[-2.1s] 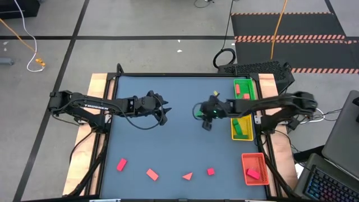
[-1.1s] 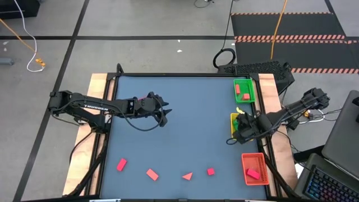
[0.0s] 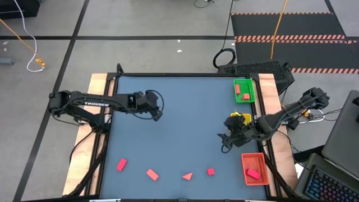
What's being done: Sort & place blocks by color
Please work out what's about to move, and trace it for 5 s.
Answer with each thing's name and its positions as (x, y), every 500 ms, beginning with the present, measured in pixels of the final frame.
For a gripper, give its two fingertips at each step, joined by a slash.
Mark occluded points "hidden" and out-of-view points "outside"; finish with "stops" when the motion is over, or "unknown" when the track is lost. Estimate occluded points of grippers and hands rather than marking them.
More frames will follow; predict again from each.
pink rectangular block: hidden hidden (143, 100) (146, 98) (155, 99) (180, 112) (193, 122) (191, 125) (201, 132) hidden hidden
robot's left gripper: (155, 103)/(160, 108) (140, 97)/(145, 101) (139, 97)/(145, 104) (140, 102)/(145, 107) (150, 100)/(152, 103) (180, 115)/(180, 119) (193, 122)/(193, 127) (193, 126)/(193, 131) (191, 132)/(191, 134) (188, 131)/(188, 133) (185, 124)/(186, 130)
robot's right gripper: (218, 133)/(224, 123) (211, 136)/(214, 124) (210, 135)/(214, 123) (210, 134)/(214, 122) (210, 134)/(214, 122) (207, 129)/(209, 117) (200, 135)/(202, 121) (190, 135)/(192, 121) (190, 133)/(193, 119) (192, 134)/(195, 121) (210, 138)/(210, 125)

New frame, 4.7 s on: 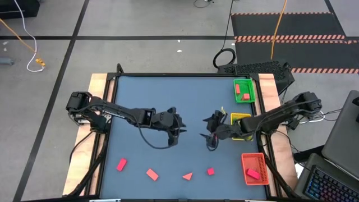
robot's right gripper: (199, 133)/(202, 120) (215, 138)/(214, 125) (216, 140)/(214, 130) (215, 141)/(213, 136) (217, 140)/(215, 130) (221, 139)/(219, 130) (219, 138)/(219, 134) (230, 157)/(229, 153) (251, 164)/(252, 160) (254, 166)/(259, 158) (243, 166)/(246, 155)

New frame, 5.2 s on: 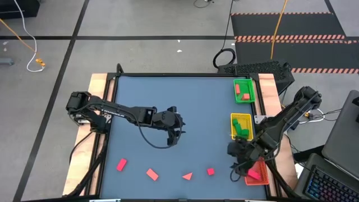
pink cube: (210, 171) (210, 171) (210, 171) (211, 171) (211, 171) hidden (234, 149) hidden hidden hidden hidden
robot's left gripper: (185, 125)/(185, 132) (185, 129)/(185, 137) (184, 138)/(184, 146) (181, 144)/(181, 152) (181, 144)/(181, 152) (181, 144)/(181, 152) (179, 144)/(179, 151) stops
robot's right gripper: (232, 167)/(233, 155) (219, 174)/(217, 161) (212, 179)/(209, 166) (209, 176)/(207, 167) (209, 174)/(208, 169) (218, 131)/(220, 127) (228, 146)/(228, 142) (246, 158)/(248, 154) (252, 164)/(256, 158) (244, 165)/(248, 156) (216, 167)/(215, 156)

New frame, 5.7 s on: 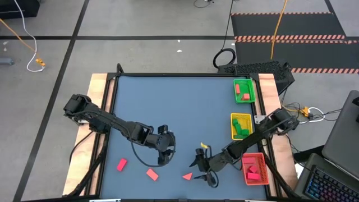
salmon triangular block: (188, 176) (188, 176) (188, 176) (187, 177) (186, 177) (184, 177) (182, 173) (179, 169) (177, 165) stops
robot's right gripper: (194, 178)/(190, 167) (188, 182)/(185, 171) (189, 182)/(186, 173) (188, 181)/(187, 175) (188, 180)/(186, 175) (187, 177)/(186, 174) (185, 171)/(185, 170) (185, 169)/(184, 168) (183, 173)/(182, 163) (178, 173)/(178, 160) (175, 168)/(177, 157)

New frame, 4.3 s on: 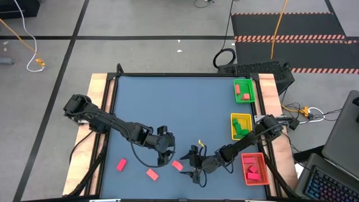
salmon triangular block: (177, 165) (177, 165) (177, 161) (179, 160) (202, 114) hidden hidden hidden (240, 96) hidden (240, 96)
robot's right gripper: (180, 172)/(180, 160) (175, 171)/(176, 159) (176, 164)/(177, 159) (178, 162)/(179, 158) (200, 118)/(202, 114) (235, 85)/(238, 82) (242, 82)/(246, 80) (242, 88)/(249, 84) (227, 91)/(232, 86) (204, 113)/(205, 108) (196, 132)/(194, 123)

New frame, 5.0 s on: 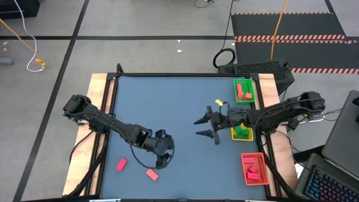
salmon rectangular block: (152, 175) (152, 175) (152, 175) hidden hidden hidden hidden (178, 143) (190, 130) (191, 135) (191, 134)
robot's left gripper: (172, 149)/(173, 156) (153, 170)/(151, 178) (152, 170)/(149, 177) (154, 171)/(150, 177) (155, 169)/(151, 176) (156, 169)/(154, 176) (156, 170)/(156, 173) (178, 143)/(178, 145) (192, 130)/(192, 132) stops
robot's right gripper: (196, 132)/(194, 123) (189, 143)/(186, 134) (194, 146)/(190, 136) (197, 148)/(193, 137) (197, 148)/(193, 137) (197, 148)/(193, 137) (201, 147)/(197, 137) (194, 143)/(192, 133) (192, 142)/(190, 131) (191, 138)/(190, 128) (190, 134)/(190, 131)

